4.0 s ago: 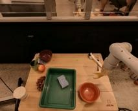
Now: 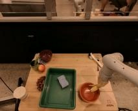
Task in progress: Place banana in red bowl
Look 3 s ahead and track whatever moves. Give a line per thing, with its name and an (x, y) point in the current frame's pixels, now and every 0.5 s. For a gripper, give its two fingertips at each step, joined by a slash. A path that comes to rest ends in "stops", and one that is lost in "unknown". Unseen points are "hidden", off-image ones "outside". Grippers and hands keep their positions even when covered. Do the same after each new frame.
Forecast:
robot's right gripper: (101, 87)/(99, 84) (100, 87)/(99, 86) (96, 88)/(95, 87) (93, 88)/(93, 87) (92, 88)/(91, 88) (92, 88)/(91, 88) (94, 91)/(88, 85)

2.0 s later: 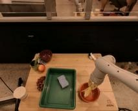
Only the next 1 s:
robot's right gripper: (92, 88)/(91, 88) (92, 88)/(91, 88) (94, 91)/(88, 85)

